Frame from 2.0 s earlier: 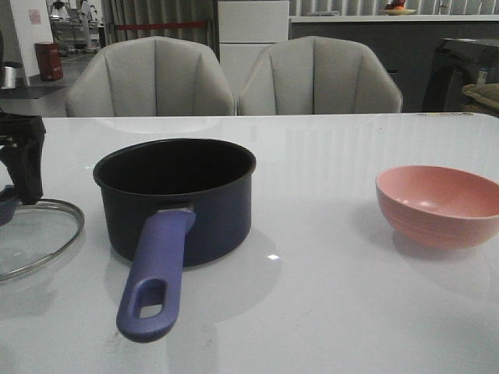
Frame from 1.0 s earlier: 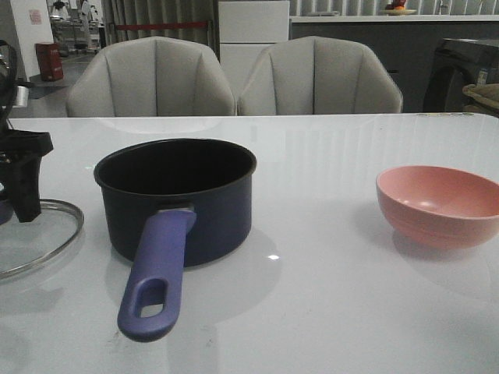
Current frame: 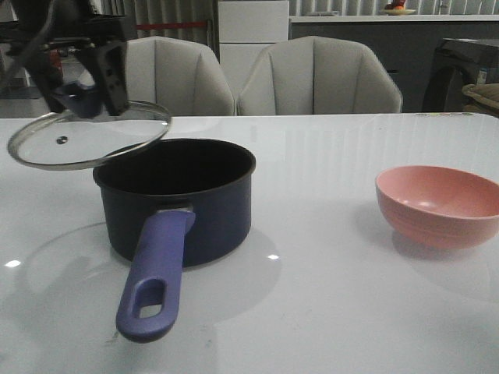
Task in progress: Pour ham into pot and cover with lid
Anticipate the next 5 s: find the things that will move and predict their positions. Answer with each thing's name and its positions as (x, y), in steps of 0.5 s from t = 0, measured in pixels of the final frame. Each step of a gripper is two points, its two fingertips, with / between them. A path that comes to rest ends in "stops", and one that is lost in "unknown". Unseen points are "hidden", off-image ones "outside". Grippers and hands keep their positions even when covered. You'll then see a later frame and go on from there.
glass lid with blue knob: (90, 134) (138, 136) (167, 147) (172, 158) (172, 161) stops
black robot gripper: (61, 110)/(119, 112) (107, 113)/(166, 112) (136, 125)/(195, 124) (145, 135)/(204, 135) (147, 130)/(206, 130) (144, 97)/(206, 95) (140, 63)/(205, 60) (120, 38)/(188, 37) (66, 41)/(136, 49) outside outside

